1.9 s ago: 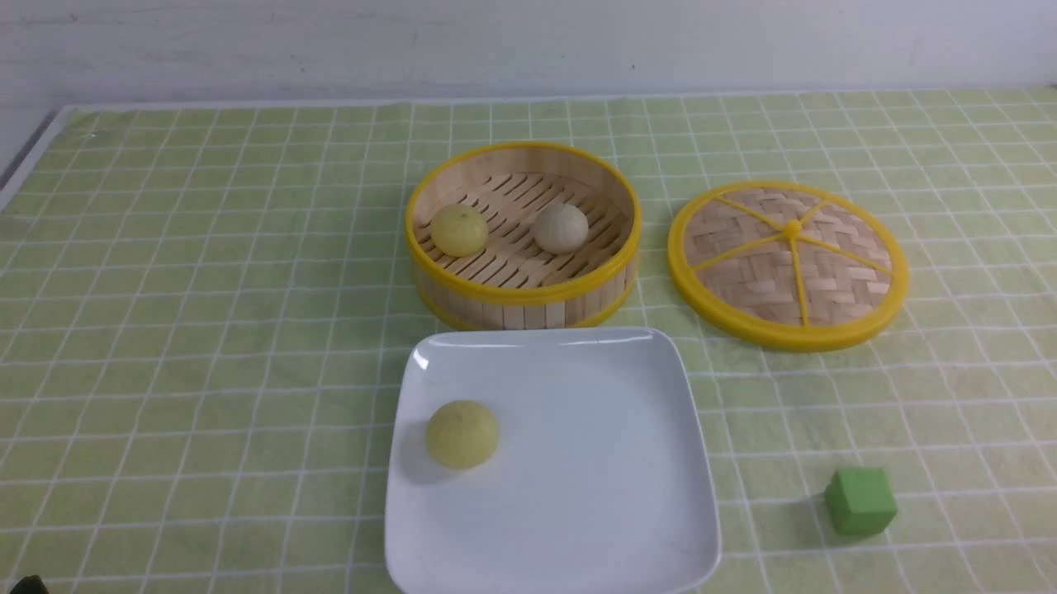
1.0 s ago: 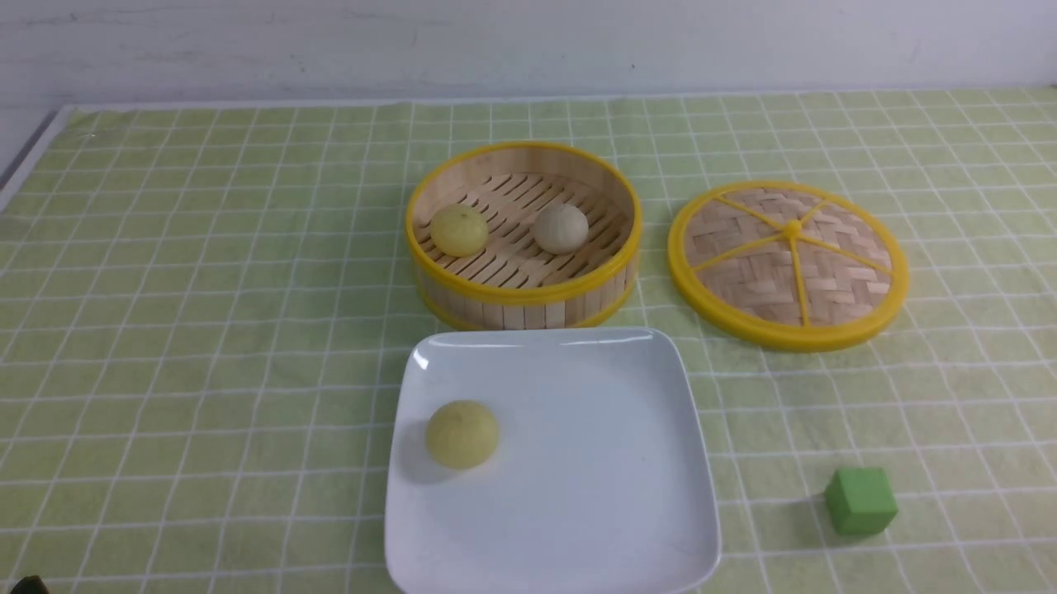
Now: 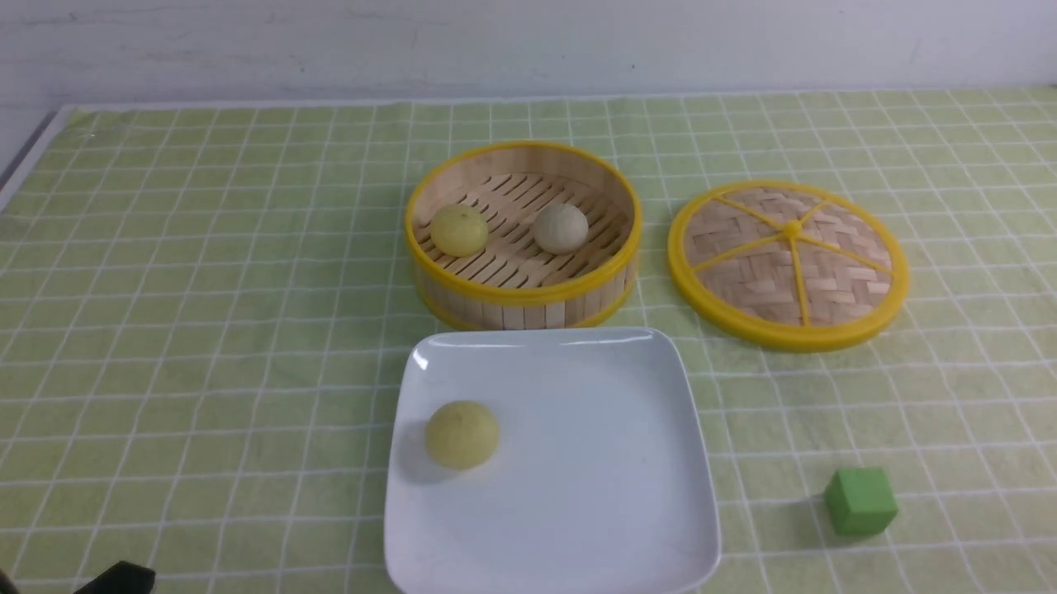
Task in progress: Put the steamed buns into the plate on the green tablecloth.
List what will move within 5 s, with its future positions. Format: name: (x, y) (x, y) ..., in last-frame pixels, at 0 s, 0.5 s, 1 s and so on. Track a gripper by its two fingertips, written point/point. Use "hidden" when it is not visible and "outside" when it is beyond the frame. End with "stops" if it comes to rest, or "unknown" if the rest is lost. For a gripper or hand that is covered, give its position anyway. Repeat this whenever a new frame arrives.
white steamed bun: (560, 228) (560, 228) (560, 228) (560, 228) (560, 228) (564, 218) (602, 293) (623, 380) (620, 412) stops
robot's left gripper: outside/(127, 578) (63, 512)/(68, 500) outside (165, 564)/(186, 553) (141, 567)/(188, 538) (139, 567)/(186, 538) (130, 569)/(178, 541) (129, 563)/(177, 535) (134, 553)/(172, 532) (266, 428)/(266, 428) (436, 209)/(462, 203)
robot's right gripper: outside outside (937, 498)/(941, 498) (649, 258)/(675, 253) (576, 194)/(611, 184) (562, 221)/(577, 217) (609, 163)/(611, 162) (597, 388)/(613, 387) (748, 293)/(786, 284) (1011, 474)/(1011, 474) (1020, 493)/(1020, 493)

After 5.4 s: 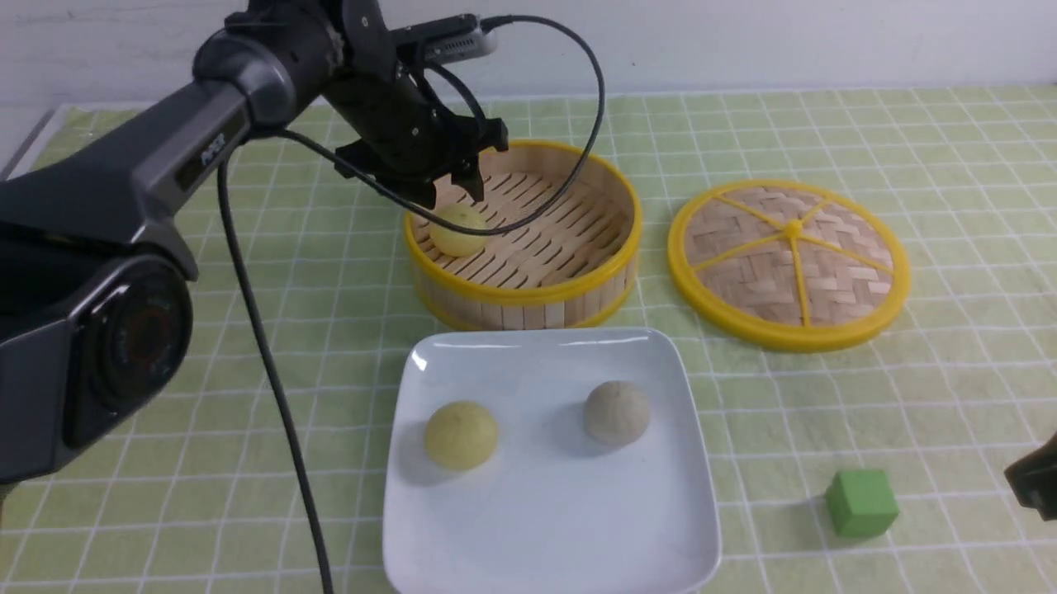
yellow steamed bun: (459, 229) (465, 234) (429, 109) (527, 414) (563, 470) (559, 471) stops
robot's left gripper: (437, 196)/(481, 189) (462, 216)/(469, 215) (432, 78)/(434, 78) (531, 368)/(534, 368) (552, 438)/(598, 445) (522, 366)/(565, 377) (536, 360)/(537, 360) (536, 357)/(536, 357) (523, 348)/(525, 349) (443, 237)/(447, 238) (271, 288)/(278, 290)
robot's right gripper: (1016, 484)/(1017, 484) (1011, 473)/(1013, 472) (1011, 473)/(1014, 472) (1004, 474)/(1008, 472) (1015, 500)/(1021, 498) outside outside outside outside outside outside

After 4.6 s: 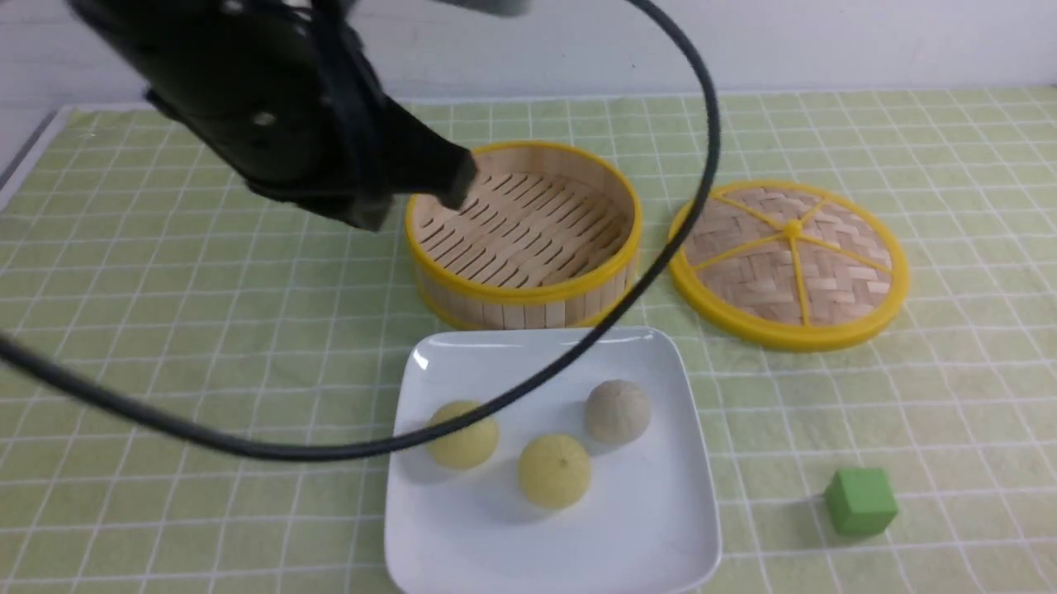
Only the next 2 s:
robot's left gripper: (369, 205)/(373, 207) (288, 325)/(294, 326) (269, 484)/(275, 486) (108, 496)/(117, 498) outside

